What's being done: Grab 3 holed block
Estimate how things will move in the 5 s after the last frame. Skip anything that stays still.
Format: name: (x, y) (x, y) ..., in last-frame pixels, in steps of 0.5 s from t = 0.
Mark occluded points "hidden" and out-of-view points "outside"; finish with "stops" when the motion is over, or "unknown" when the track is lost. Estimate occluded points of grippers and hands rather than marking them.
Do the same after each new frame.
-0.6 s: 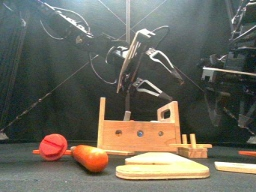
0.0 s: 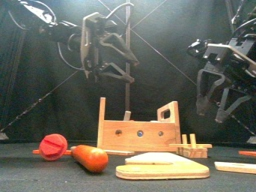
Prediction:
robot's left gripper: (127, 65) (94, 71) (82, 72) (80, 73) (80, 73) (79, 74) (79, 74) (79, 75) (78, 76) (77, 78) (78, 79)
robot's right gripper: (217, 104) (216, 114) (212, 118) (209, 122) (209, 129) (209, 132) (209, 130) (206, 122) (201, 119) (195, 120) (195, 126)

